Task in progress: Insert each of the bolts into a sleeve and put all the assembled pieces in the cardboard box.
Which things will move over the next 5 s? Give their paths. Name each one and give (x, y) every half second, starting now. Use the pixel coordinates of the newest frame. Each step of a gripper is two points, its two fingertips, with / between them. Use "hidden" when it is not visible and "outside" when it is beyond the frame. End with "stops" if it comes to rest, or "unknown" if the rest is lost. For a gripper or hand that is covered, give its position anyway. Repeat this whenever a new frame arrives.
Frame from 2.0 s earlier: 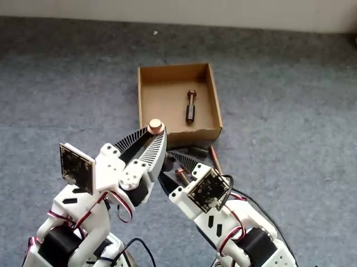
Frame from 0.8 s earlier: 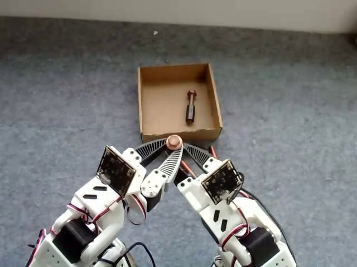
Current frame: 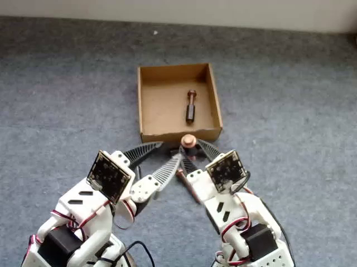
copper bolt: (191, 149) (197, 149) (197, 152) (183, 123) (171, 102) (170, 109) hidden hidden hidden (154, 122) (154, 122)
black sleeve: (191, 149) (196, 149) (196, 153) (182, 124) (171, 102) (170, 108) hidden hidden hidden (153, 121) (153, 121)
left gripper: (163, 143)/(182, 155) (113, 144)/(120, 146) (106, 157)/(113, 159) (106, 158)/(113, 159) (106, 159)/(113, 160) (105, 158)/(111, 160) (98, 158)/(105, 159) (87, 157)/(93, 158) (73, 157)/(79, 157) (66, 157)/(72, 157) (66, 157)/(73, 157)
right gripper: (181, 146)/(197, 140) (187, 146)/(202, 140) (187, 151)/(203, 146) (175, 124)/(190, 119) (165, 104)/(179, 98) (165, 111)/(179, 105) (167, 110)/(185, 103) (158, 125)/(177, 118) (140, 150)/(159, 143) (129, 169)/(147, 161) (129, 176)/(144, 170)

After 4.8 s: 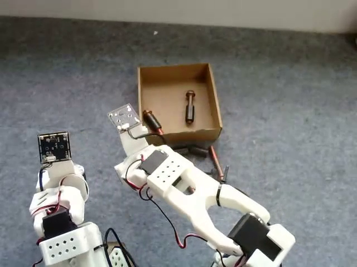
copper bolt: (189, 185) (189, 185) (189, 185) (189, 185) (189, 185) (189, 185) (189, 185) (189, 185) (189, 185) (187, 186) (181, 190)
black sleeve: hidden hidden hidden (185, 150) (216, 150) (243, 143) (250, 142) (254, 140) stops
left gripper: (66, 157)/(73, 157) (66, 157)/(73, 157) (66, 157)/(73, 157) (78, 156)/(85, 156) (111, 156)/(118, 158) (120, 142)/(129, 144) (138, 151)/(150, 152) (156, 161)/(171, 162) (171, 170)/(187, 170) (177, 173)/(191, 174) (174, 176)/(185, 176)
right gripper: (128, 174)/(146, 167) (131, 178)/(142, 174) (130, 169)/(140, 162) (169, 155)/(182, 150) (210, 152)/(223, 149) (235, 144)/(249, 146) (242, 142)/(256, 145) (246, 141)/(260, 144) stops

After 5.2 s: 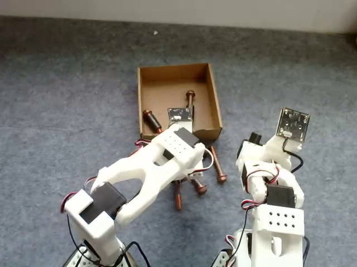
copper bolt: (178, 191) (175, 187) (172, 183) (168, 179) (168, 172) (168, 165) (167, 154) (161, 141) (158, 137) (157, 138) (158, 143)
black sleeve: (254, 140) (254, 140) (254, 140) (254, 140) (236, 143) (217, 146) (200, 151) (182, 157) (174, 159) (172, 159) (169, 158)
left gripper: (173, 177)/(182, 177) (171, 173)/(180, 173) (168, 168)/(177, 168) (165, 163)/(175, 164) (163, 159)/(174, 160) (160, 155)/(173, 157) (155, 145)/(169, 147) (146, 133)/(161, 134) (141, 129)/(157, 129) (139, 129)/(156, 129) (141, 134)/(157, 135)
right gripper: (247, 141)/(261, 144) (247, 141)/(261, 144) (247, 141)/(261, 144) (247, 141)/(261, 144) (229, 145)/(243, 145) (211, 148)/(225, 147) (193, 154)/(207, 149) (175, 160)/(187, 151) (166, 163)/(178, 151) (163, 162)/(176, 151) (160, 162)/(172, 149)

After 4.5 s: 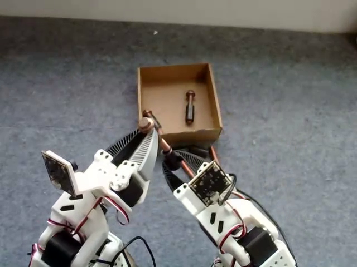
copper bolt: (157, 138) (158, 143) (159, 148) (158, 152) (171, 152) (191, 142) (187, 138) hidden hidden hidden (179, 130)
black sleeve: (172, 159) (169, 158) (166, 157) (162, 156) (171, 152) (190, 141) (187, 138) hidden hidden hidden hidden
copper bolt with black sleeve: (190, 107) (190, 107) (190, 107) (190, 107) (190, 107) (190, 107) (190, 107) (190, 107) (189, 107) (185, 107) (180, 108)
left gripper: (139, 129)/(156, 129) (141, 134)/(157, 135) (143, 139)/(159, 141) (141, 145)/(157, 145) (148, 150)/(171, 155) (114, 146)/(120, 145) (112, 157)/(119, 157) (110, 154)/(116, 154) stops
right gripper: (163, 162)/(176, 151) (160, 162)/(172, 149) (158, 162)/(169, 146) (154, 161)/(164, 146) (164, 156)/(174, 139) (181, 141)/(196, 132) (176, 133)/(189, 125) (172, 127)/(182, 118) (173, 133)/(184, 123) (178, 140)/(191, 129) (183, 147)/(197, 135)

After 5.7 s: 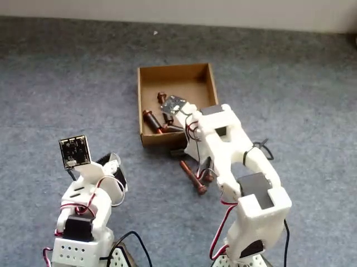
black sleeve: hidden hidden hidden (225, 154) (250, 149) (264, 149) (282, 147) stops
left gripper: (110, 154)/(116, 154) (110, 154)/(116, 154) (110, 154)/(116, 154) (107, 156)/(114, 158) (126, 151)/(136, 160) (156, 153)/(160, 170) (178, 166)/(177, 181) (193, 170)/(188, 184) (201, 178)/(194, 189) (201, 183)/(194, 189) (186, 178)/(184, 186)
right gripper: (190, 156)/(205, 146) (193, 156)/(202, 148) (195, 154)/(206, 146) (219, 156)/(232, 154) (243, 150)/(257, 151) (255, 149)/(270, 152) (273, 146)/(288, 152) stops

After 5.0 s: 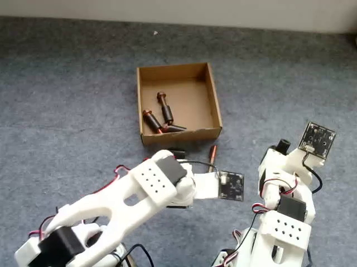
copper bolt: hidden hidden (162, 149) (154, 133) (150, 127) (152, 130) (156, 133) (161, 137) (175, 141) (188, 143) (194, 124)
black sleeve: (282, 147) (265, 144) (242, 140) (210, 139) (172, 155) (169, 151) (169, 151) (171, 151) (179, 147) (188, 143) (193, 124)
left gripper: (186, 178)/(184, 186) (171, 157)/(175, 164) (159, 138)/(170, 144) (143, 124)/(159, 126) (133, 122)/(152, 120) (136, 124)/(154, 123) (141, 128)/(158, 126) (142, 132)/(159, 131) (129, 141)/(150, 143) (112, 151)/(135, 153) (90, 157)/(113, 155)
right gripper: (273, 146)/(288, 152) (256, 143)/(272, 149) (233, 139)/(249, 143) (201, 139)/(217, 137) (163, 158)/(177, 148) (159, 153)/(174, 142) (160, 154)/(173, 142) (162, 155)/(174, 143) (170, 148)/(184, 139) (178, 141)/(194, 135) (184, 124)/(202, 120)

